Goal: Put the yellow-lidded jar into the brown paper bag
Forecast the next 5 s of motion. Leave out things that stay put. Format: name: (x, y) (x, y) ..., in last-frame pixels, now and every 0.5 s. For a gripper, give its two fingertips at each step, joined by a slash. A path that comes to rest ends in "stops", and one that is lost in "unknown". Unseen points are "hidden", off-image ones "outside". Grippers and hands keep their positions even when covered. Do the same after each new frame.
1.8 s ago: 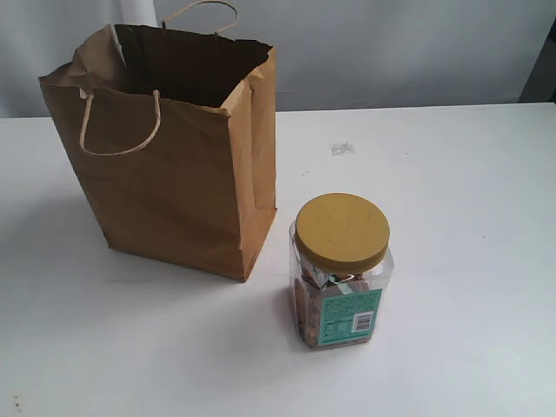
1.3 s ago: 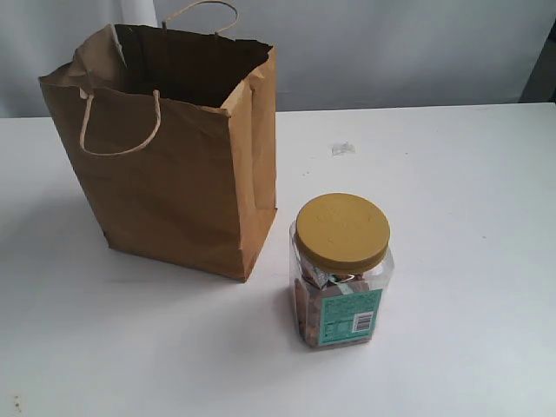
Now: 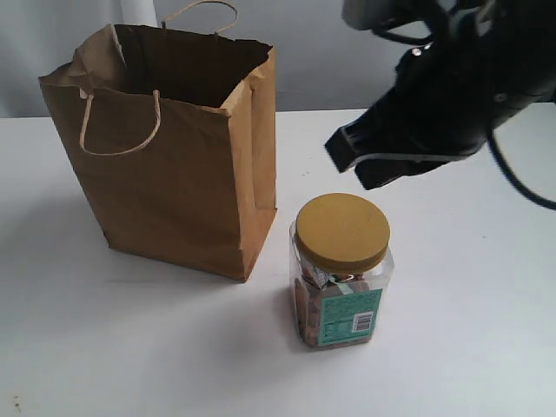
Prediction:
yellow-lidded clear jar: (341, 272) (341, 272) (341, 272) (341, 272) (341, 272) (344, 273) (347, 275) (349, 217) (350, 122) (352, 26) (195, 1)
robot's right gripper: (363, 178)/(363, 178) (335, 213)/(341, 210) (283, 214)/(366, 178) (280, 204)/(360, 168) (281, 227)/(355, 190) (298, 242)/(373, 203) (299, 246)/(374, 207) (302, 246)/(370, 212) (291, 131)/(374, 102) outside outside

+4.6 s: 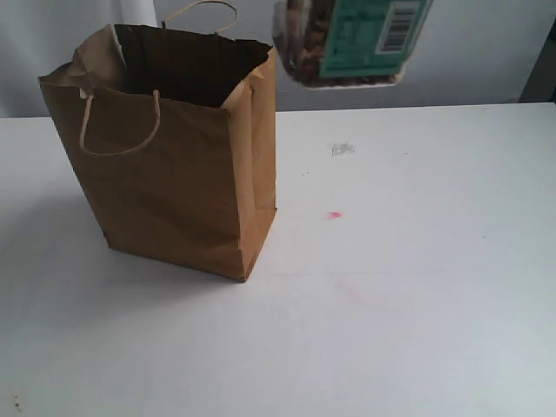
yellow-lidded clear jar: (353, 7) (186, 2) (150, 13) (153, 39) hidden hidden hidden hidden hidden hidden hidden
robot's right gripper: outside outside outside outside (130, 120)/(194, 93) (137, 152)/(197, 126) (133, 150)/(194, 127) (130, 156)/(197, 131) (110, 115)/(185, 95) (113, 15)/(136, 13) (166, 30)/(166, 30)

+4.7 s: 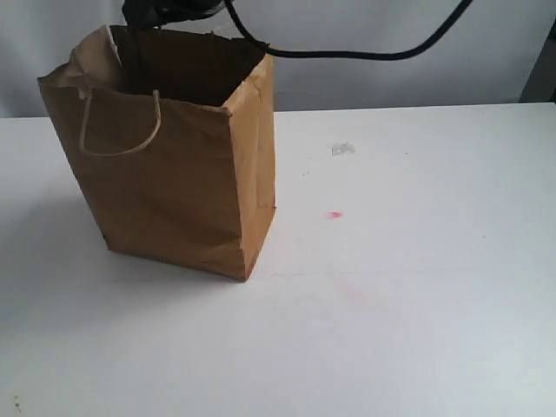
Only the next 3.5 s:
robot's right gripper: (131, 20)/(131, 20) (202, 52)/(202, 52) (288, 231)/(288, 231) (318, 300)/(318, 300) (328, 227)/(328, 227) outside outside outside

